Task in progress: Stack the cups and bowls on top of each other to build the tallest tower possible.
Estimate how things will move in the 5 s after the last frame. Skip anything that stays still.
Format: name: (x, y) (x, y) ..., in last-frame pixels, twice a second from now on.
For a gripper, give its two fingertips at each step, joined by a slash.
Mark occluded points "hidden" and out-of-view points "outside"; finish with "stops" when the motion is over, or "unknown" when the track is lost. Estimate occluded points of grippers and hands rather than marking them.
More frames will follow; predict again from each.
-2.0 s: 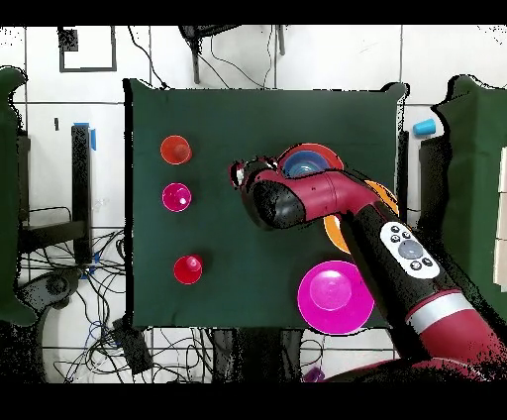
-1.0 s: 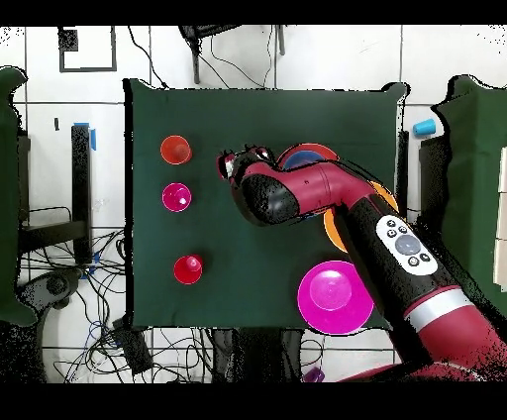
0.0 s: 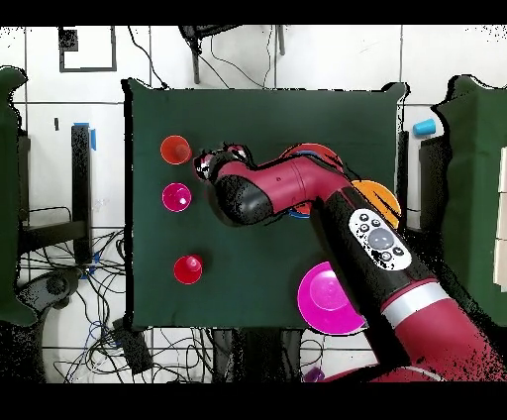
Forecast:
gripper: (206, 149)/(222, 144) (201, 149)/(217, 144) (194, 149)/(211, 143) (191, 149)/(207, 143) (191, 148)/(207, 142) (190, 152)/(206, 146) (191, 155)/(207, 149) (196, 157)/(211, 151) stops

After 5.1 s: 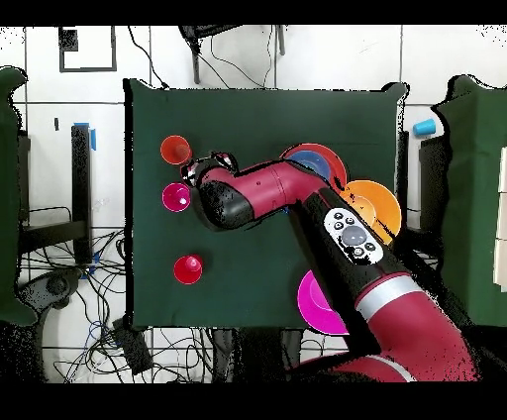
gripper: (194, 158)/(210, 153) (192, 159)/(207, 153) (192, 159)/(208, 154) (192, 159)/(208, 154) (192, 159)/(208, 154) (192, 159)/(208, 154) (192, 159)/(208, 153) (192, 159)/(208, 153) (192, 159)/(208, 153) (193, 161)/(208, 155) (192, 170)/(207, 166)

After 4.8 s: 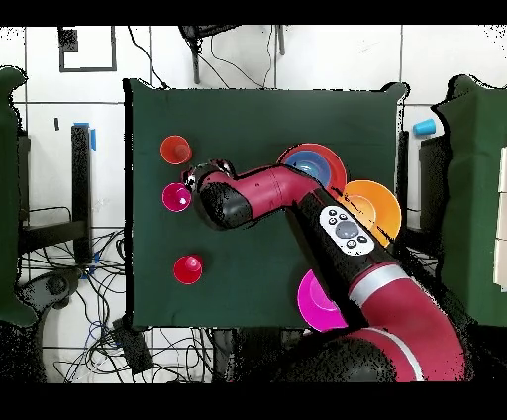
gripper: (193, 165)/(208, 160) (192, 174)/(207, 169) (196, 176)/(211, 171) (194, 170)/(209, 165) (197, 165)/(212, 161) (198, 155)/(213, 150) (195, 154)/(211, 150) (196, 172)/(211, 168) (193, 180)/(208, 176) (181, 189)/(196, 185) (176, 197)/(190, 193)

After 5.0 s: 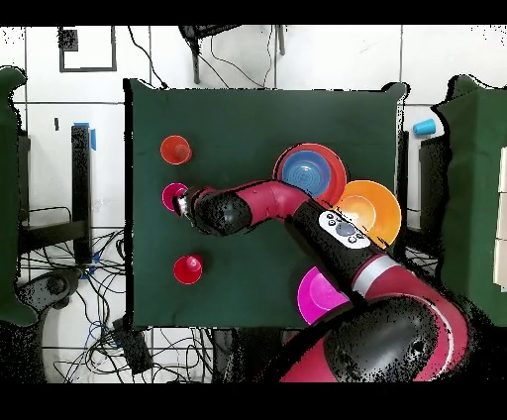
pink cup: (177, 197) (174, 206) (181, 204) (187, 202) (192, 199) (194, 193) (200, 183) (219, 183) (246, 184) (273, 186) (292, 188)
red bowl: (311, 178) (311, 178) (311, 178) (311, 178) (311, 178) (311, 178) (311, 178) (311, 178) (313, 177) (321, 155) (327, 141)
small translucent blue bowl: (307, 174) (307, 174) (307, 174) (307, 174) (307, 174) (307, 174) (307, 174) (307, 174) (309, 172) (323, 149) (330, 130)
gripper: (176, 197)/(190, 193) (185, 199)/(186, 199) (193, 199)/(193, 199) (199, 198)/(199, 198) (204, 192)/(204, 192) (208, 185)/(208, 185) (215, 176)/(215, 176) (236, 176)/(236, 176) (262, 178)/(262, 178) (293, 182)/(293, 182) (310, 184)/(310, 184)

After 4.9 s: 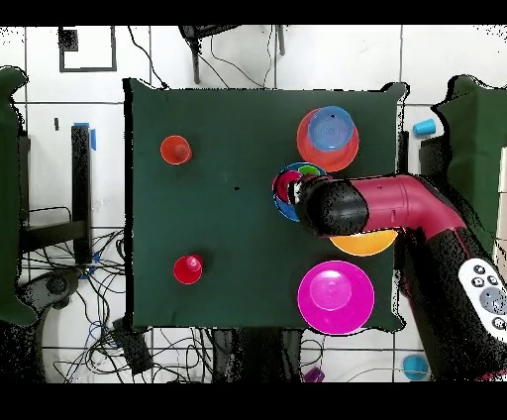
pink cup: (292, 187) (292, 189) (301, 193) (304, 184) (288, 165) (295, 162) (297, 165) (289, 165) (292, 165) (303, 159) (311, 159)
small translucent blue bowl: (330, 128) (327, 136) (325, 140) stops
gripper: (306, 183)/(306, 183) (307, 183)/(307, 183) (318, 194)/(318, 194) (326, 180)/(326, 180) (298, 157)/(298, 157) (314, 157)/(314, 157) (314, 161)/(314, 161) (302, 161)/(302, 161) (309, 160)/(309, 160) (322, 155)/(322, 155) (329, 155)/(329, 155)

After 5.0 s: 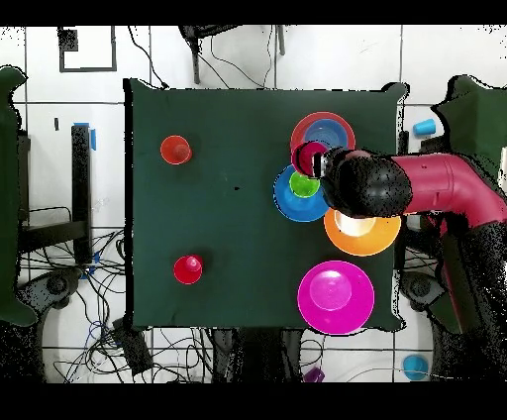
pink cup: (311, 159) (318, 164) (322, 168) (318, 173) (314, 175) stops
gripper: (329, 155)/(329, 155) (337, 157)/(337, 157) (341, 166)/(341, 166) (333, 171)/(333, 171) stops

